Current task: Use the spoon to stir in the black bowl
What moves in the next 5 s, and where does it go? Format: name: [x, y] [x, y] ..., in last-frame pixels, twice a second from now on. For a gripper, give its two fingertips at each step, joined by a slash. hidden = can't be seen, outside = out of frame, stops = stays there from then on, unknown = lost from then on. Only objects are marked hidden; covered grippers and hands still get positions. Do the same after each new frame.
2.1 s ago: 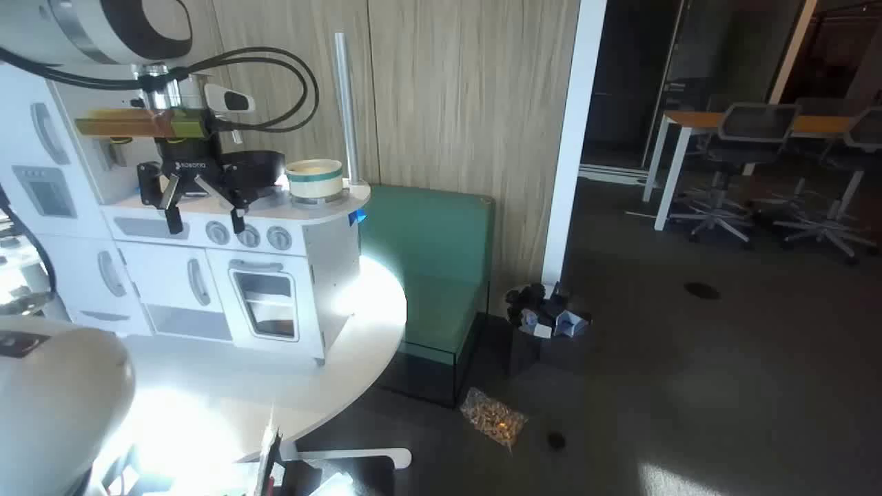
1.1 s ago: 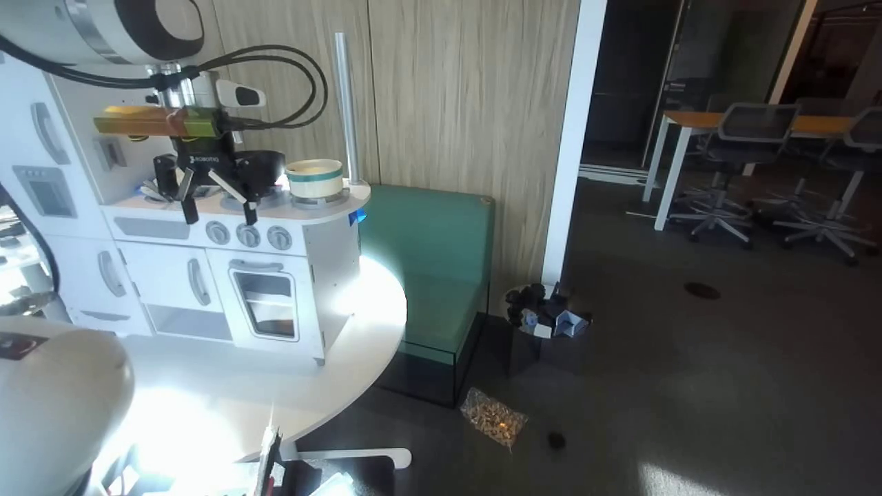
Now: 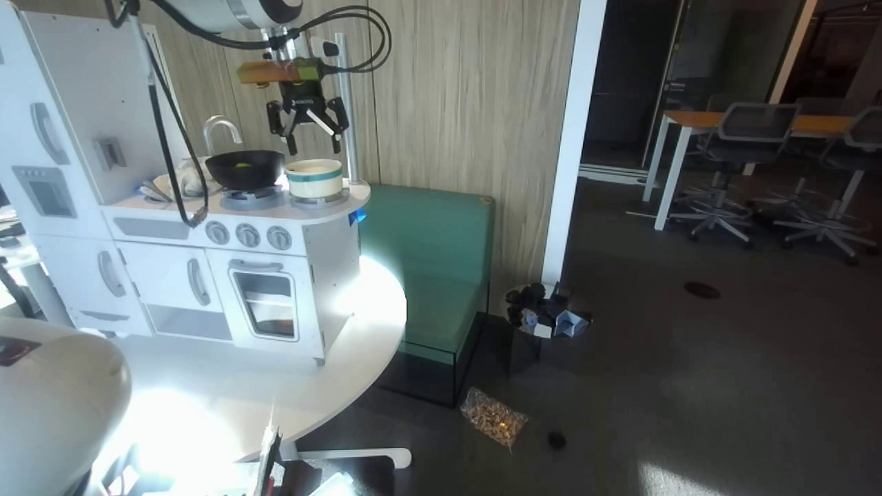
cream bowl with teal stripe: [314, 179] [314, 179] [313, 179] [312, 179] [308, 174] [296, 153] [284, 132] [267, 108] [258, 104] [250, 114] [243, 94]
gripper: [337, 154]/[297, 156] [352, 162]/[312, 166] [359, 163]/[321, 167] [352, 170]/[327, 171] [340, 173]/[336, 172] [333, 171]/[331, 171] [318, 132]/[316, 132] [284, 82]/[282, 83] [276, 71]/[275, 72] [255, 88]/[254, 89] [233, 63]/[233, 66]

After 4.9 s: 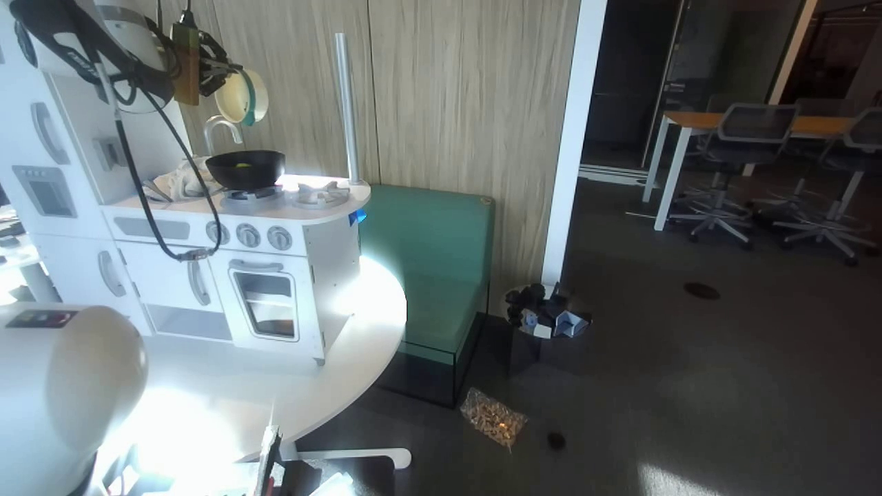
cream bowl with teal stripe: [243, 96] [246, 76] [257, 75] [263, 89] [251, 73] [280, 113] [287, 150] [303, 169] [312, 175] stops
yellow toy food: [238, 105] [245, 92] [251, 165] stops
gripper: [237, 67]/[237, 69] [231, 47]/[232, 49] [239, 42]/[240, 45] [256, 57]/[256, 59] [262, 41]/[261, 44] [307, 93]/[305, 94] [315, 138]/[313, 139] [330, 159]/[328, 159] [340, 164]/[338, 164] [347, 163]/[333, 165] [339, 135]/[306, 141]

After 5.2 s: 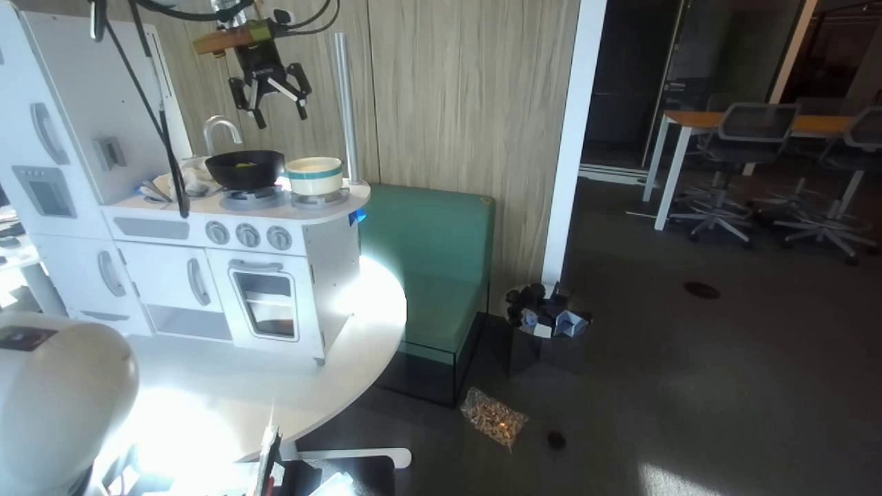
metal spoon: [164, 190] [164, 190] [164, 190] [164, 190] [164, 190] [164, 190] [165, 190] [166, 189] [168, 188] [166, 168] [183, 123]
gripper: [305, 120]/[267, 129] [205, 126]/[157, 137] [199, 161]/[154, 177] [176, 174]/[139, 194] [177, 162]/[144, 183] [191, 165]/[158, 185] [187, 177]/[153, 196] [183, 187]/[166, 197] [179, 190]/[176, 191] [173, 165]/[171, 166] [189, 120]/[186, 122]

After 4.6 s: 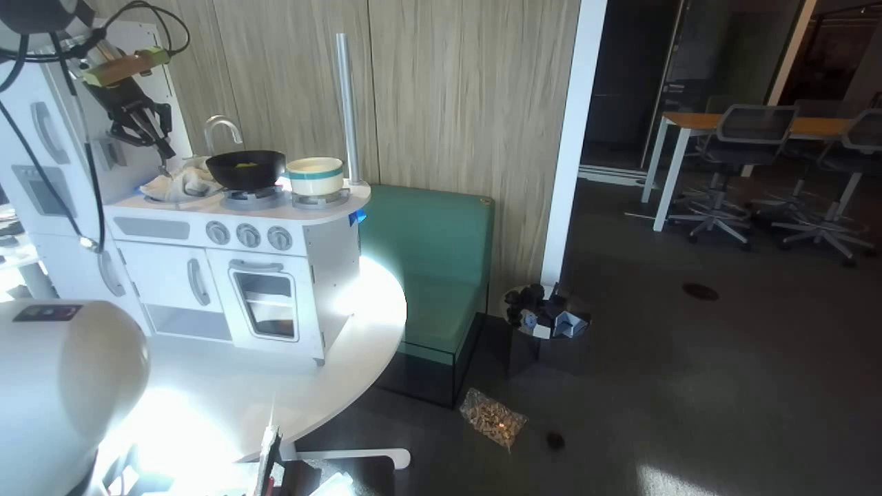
metal spoon: [165, 161] [189, 116] [240, 94] [243, 117] [240, 137] [228, 142] [238, 143] [245, 146] stops
gripper: [173, 156]/[171, 158] [196, 110]/[194, 112] [238, 87]/[235, 89] [256, 108]/[253, 110] [241, 129]/[239, 130] [225, 134]/[222, 135] [244, 141]/[241, 142] [247, 137]/[244, 138] [242, 145]/[239, 146] [240, 146]/[237, 146] [251, 147]/[248, 148]

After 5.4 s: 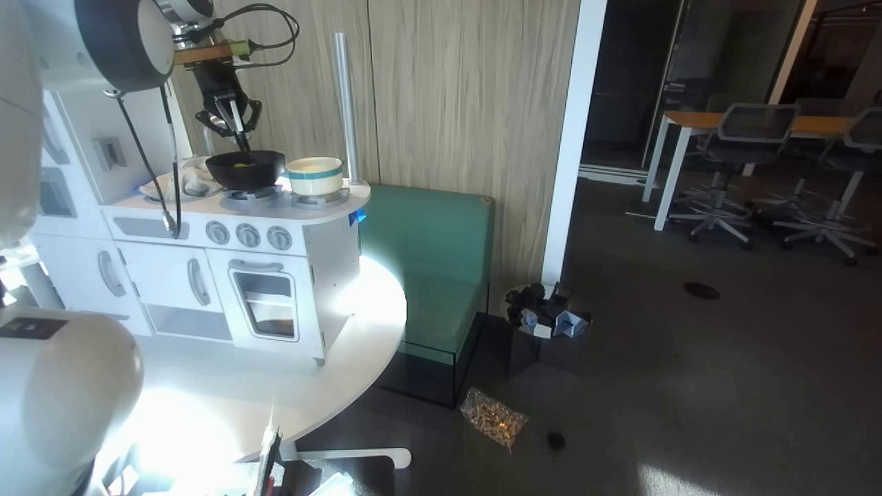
metal spoon: [247, 153] [230, 154] [229, 149] [239, 150] [247, 149] [234, 142] [201, 132] [169, 129] [172, 157] [170, 181] [174, 184]
gripper: [250, 152]/[247, 153] [231, 149]/[228, 150] [228, 142]/[225, 143] [239, 148]/[236, 149] [251, 145]/[248, 146] [239, 137]/[236, 139] [198, 117]/[195, 118] [172, 121]/[169, 122] [183, 153]/[180, 154] [174, 177]/[171, 177] [180, 180]/[176, 180]

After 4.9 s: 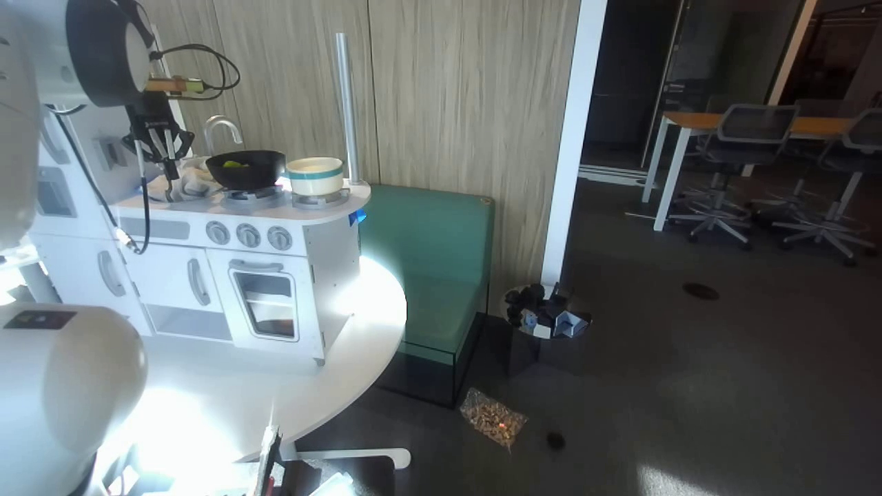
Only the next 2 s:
gripper: [177, 180]/[174, 180] [184, 183]/[181, 183] [195, 177]/[170, 182] [197, 129]/[152, 138] [231, 78]/[188, 85]

